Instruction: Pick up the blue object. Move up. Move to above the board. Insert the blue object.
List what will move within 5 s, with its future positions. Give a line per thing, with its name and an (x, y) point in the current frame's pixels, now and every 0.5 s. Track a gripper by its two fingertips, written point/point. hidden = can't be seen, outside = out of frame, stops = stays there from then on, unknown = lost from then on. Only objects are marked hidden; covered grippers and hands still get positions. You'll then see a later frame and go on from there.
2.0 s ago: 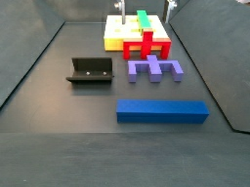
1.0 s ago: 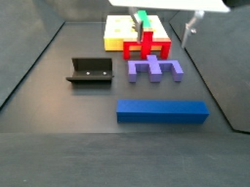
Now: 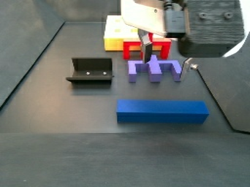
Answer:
gripper: (147, 61)/(180, 77) (150, 68)/(181, 89) (154, 75)/(180, 99) (155, 79)/(170, 105) (160, 84)/(169, 112) (160, 92)/(166, 119) (160, 95)/(165, 122) (161, 100)/(164, 116) (162, 100)/(164, 112) stops

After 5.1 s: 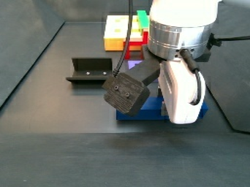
blue rectangular bar: (161, 109) (164, 86) (176, 32) (183, 0) hidden hidden hidden hidden hidden hidden (128, 3)
gripper: (160, 99)/(163, 111) (164, 79)/(168, 91) (186, 2)/(195, 10) outside outside outside outside outside outside outside outside

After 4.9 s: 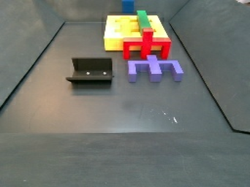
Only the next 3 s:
blue rectangular bar: (128, 1) (127, 11) (125, 19) (123, 19) (125, 21) (125, 22) (126, 23)
gripper: outside (122, 8)/(131, 8) (119, 14)/(129, 15) (118, 15)/(127, 15) (119, 17)/(128, 17) (119, 18)/(128, 18) (120, 19)/(129, 19)

